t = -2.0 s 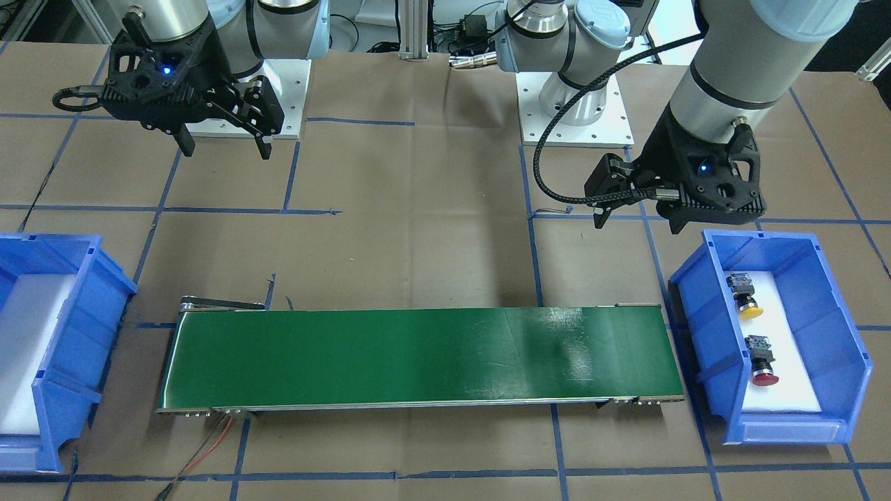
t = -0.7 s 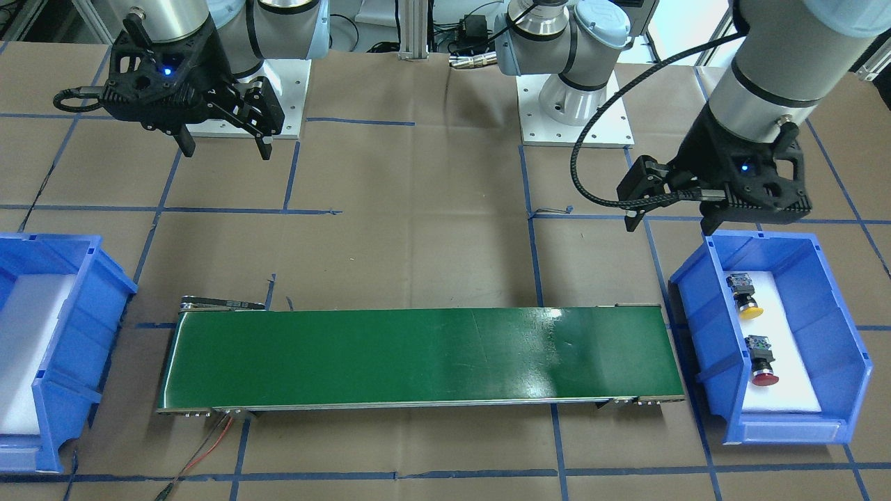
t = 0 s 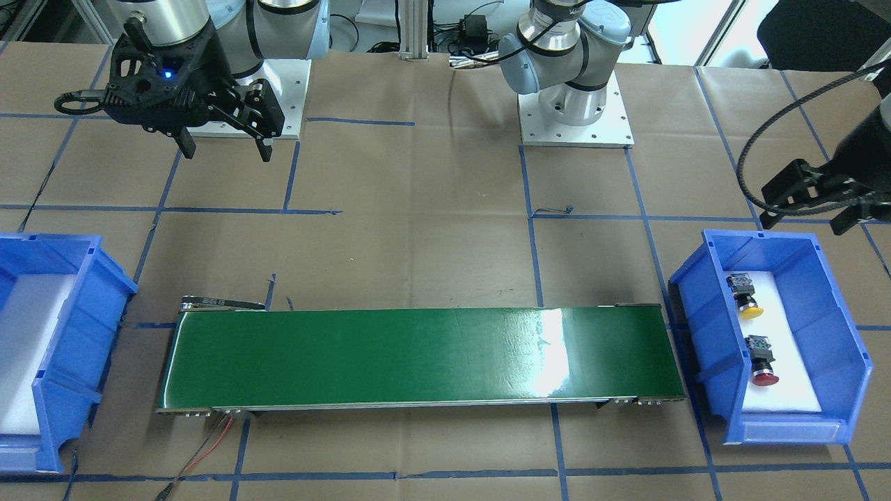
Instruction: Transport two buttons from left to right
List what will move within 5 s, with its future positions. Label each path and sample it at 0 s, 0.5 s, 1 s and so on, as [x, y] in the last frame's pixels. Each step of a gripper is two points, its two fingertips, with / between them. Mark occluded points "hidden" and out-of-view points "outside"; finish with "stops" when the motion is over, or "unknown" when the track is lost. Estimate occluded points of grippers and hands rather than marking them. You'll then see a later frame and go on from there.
yellow push button: [745, 296] [745, 296] [745, 296] [745, 296] [745, 296] [745, 296] [747, 296] [763, 290] [784, 281] [783, 287] [762, 299]
robot's left gripper: [829, 230]/[764, 225] [863, 232]/[805, 226] [832, 252]/[779, 247] [804, 276]/[754, 270] [783, 291]/[736, 286] [767, 301]/[722, 296] [760, 304]/[722, 300] [763, 303]/[743, 302] [798, 289]/[776, 288] [831, 285]/[807, 283] [765, 307]/[740, 305]

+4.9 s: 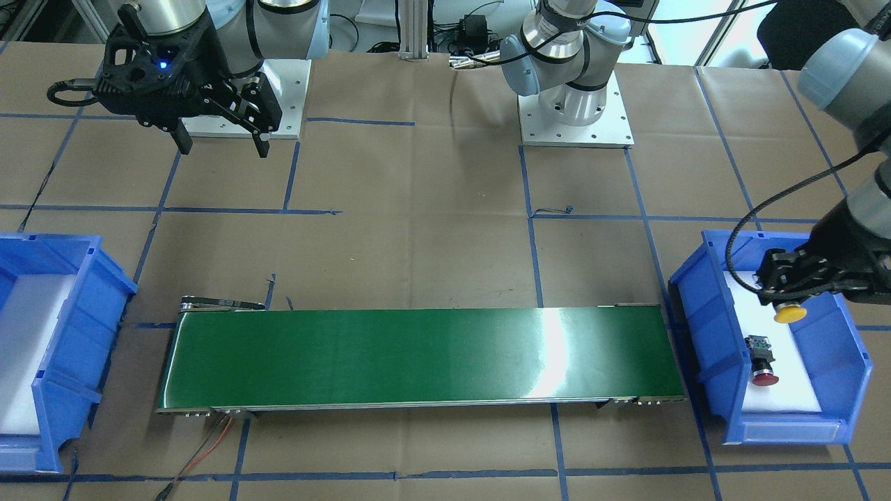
yellow push button: [782, 291] [701, 323] [620, 355] [604, 350] [596, 343] [583, 341] [568, 341] [554, 341] [540, 341] [526, 341] [512, 341]
robot's left gripper: [788, 302]/[763, 300] [694, 319]/[668, 318] [627, 360]/[603, 359] [613, 348]/[590, 347] [630, 344]/[584, 342] [668, 346]/[607, 343] [712, 325]/[646, 320] [810, 322]/[744, 319] [870, 316]/[808, 313] [852, 339]/[795, 336] [821, 356]/[768, 353]

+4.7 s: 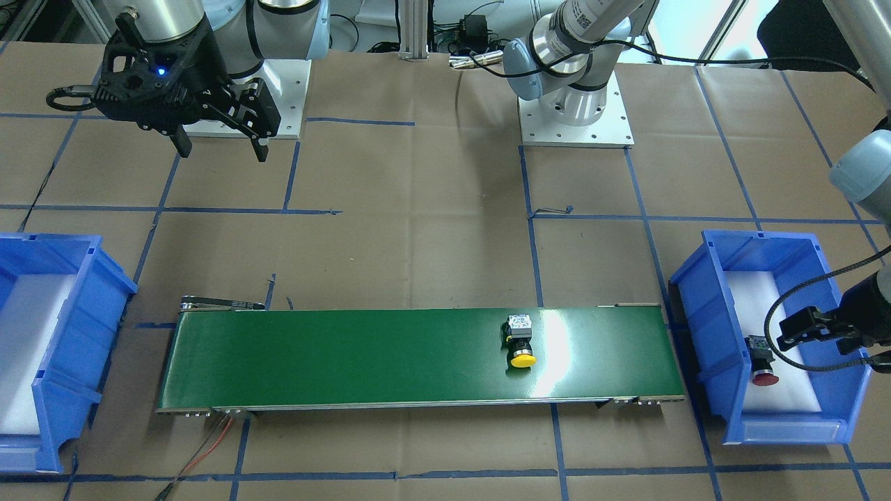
yellow push button: [519, 341] [506, 342] [493, 342] [479, 342] [465, 342] [451, 343] [436, 343] [421, 344] [407, 344] [393, 344] [380, 344]
red push button: [760, 360] [760, 360] [764, 360] [779, 357] [793, 354] [794, 347] [774, 335] [755, 323] [721, 325] [676, 339] [639, 349]
robot's left gripper: [838, 349]/[782, 345] [806, 357]/[755, 354] [788, 356]/[739, 353] [777, 359]/[741, 357] [783, 363]/[761, 362] [829, 331]/[805, 330] [845, 301]/[820, 301] [787, 310]/[762, 312] [707, 318]/[683, 322] [667, 334]/[644, 339] [642, 341]/[621, 346]

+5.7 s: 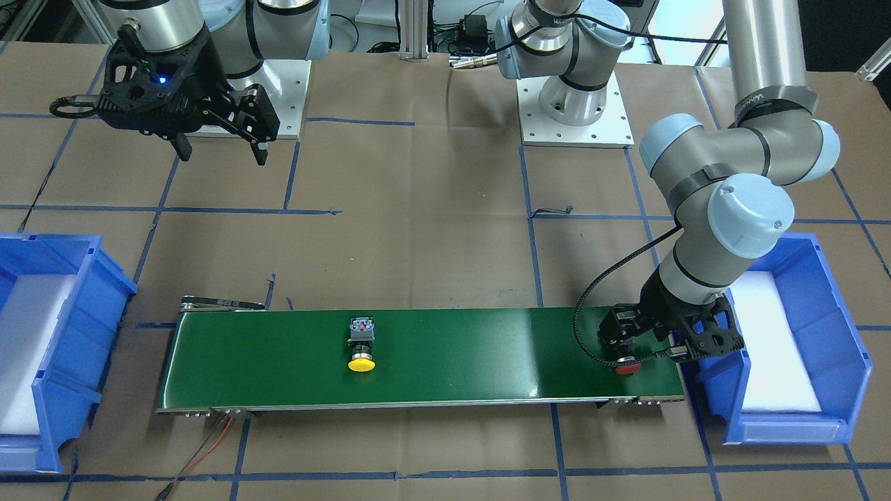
yellow push button: [361, 344] [349, 344] [336, 344] [323, 345] [310, 345] [297, 346] [284, 347] [274, 347] [263, 347] [162, 329] [75, 317]
red push button: [622, 349] [610, 349] [597, 349] [584, 349] [571, 349] [560, 349] [548, 349] [536, 350] [524, 351] [512, 351] [500, 351]
robot's left gripper: [651, 337]/[612, 345] [680, 329]/[625, 338] [667, 283]/[601, 283] [653, 234]/[585, 231] [658, 220]/[590, 218] [650, 207]/[584, 205] stops
robot's right gripper: [260, 158]/[191, 154] [260, 158]/[190, 154] [261, 163]/[192, 159] [263, 233]/[196, 229] [268, 295]/[202, 291] [278, 336]/[216, 332] [284, 344]/[226, 338] [288, 347]/[232, 341] [279, 349]/[243, 345] [244, 340]/[217, 337] [50, 315]/[19, 312]

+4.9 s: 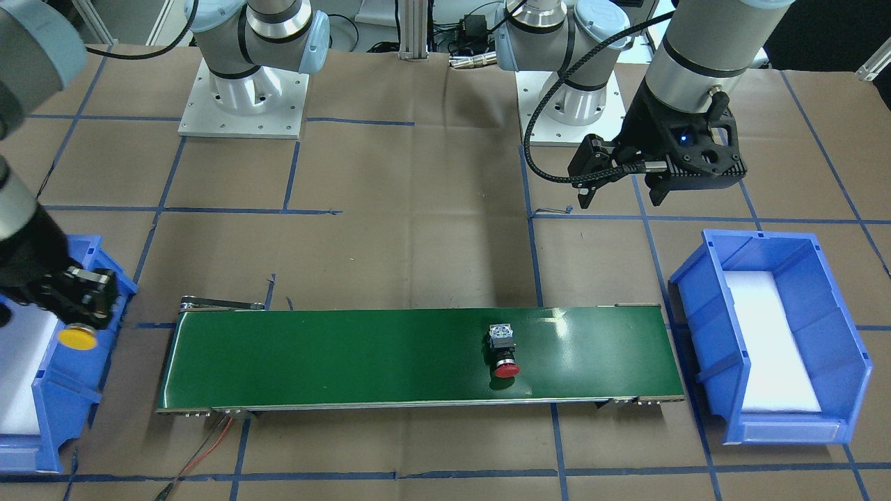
yellow push button: [84, 316] [51, 319] [18, 322] [22, 316] [39, 308] [50, 306] stops
red push button: [503, 351] [492, 351] [481, 351] [469, 351] [458, 352] [445, 352] [433, 352] [420, 352] [408, 352] [394, 353] [380, 353]
robot's right gripper: [101, 320]/[71, 316] outside [9, 329]/outside [34, 318]/[10, 317] [52, 310]/[29, 308] [62, 306]/[40, 305] [67, 307]/[27, 304] [47, 307]/outside outside [5, 272]/outside [124, 266]/[46, 260]

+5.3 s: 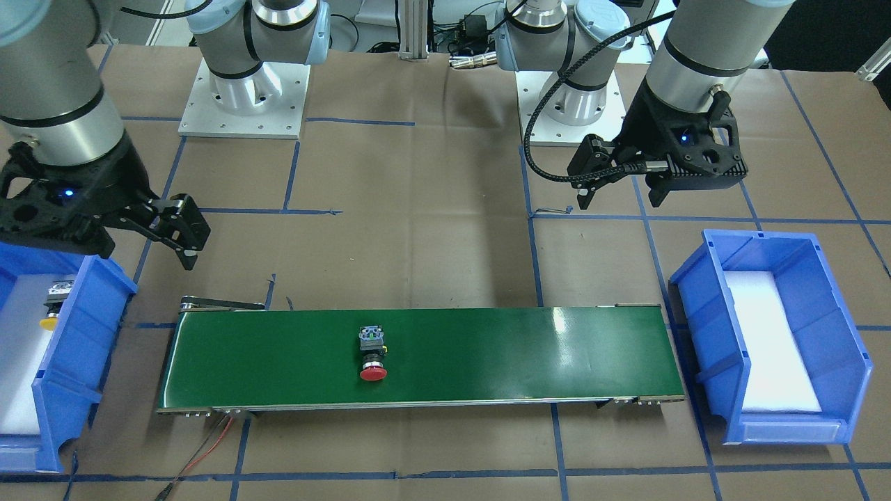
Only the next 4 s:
red push button: [372, 354] [358, 354] [344, 354] [330, 354] [316, 354] [302, 355] [289, 355] [275, 355] [258, 360]
robot's right gripper: [187, 260]/[110, 249] [222, 259]/[148, 248] [227, 261]/[153, 251] [242, 294]/[172, 286] [264, 339]/[201, 331] [286, 349]/[228, 338] [294, 346]/[238, 335] [297, 344]/[245, 334] [280, 350]/[248, 344]

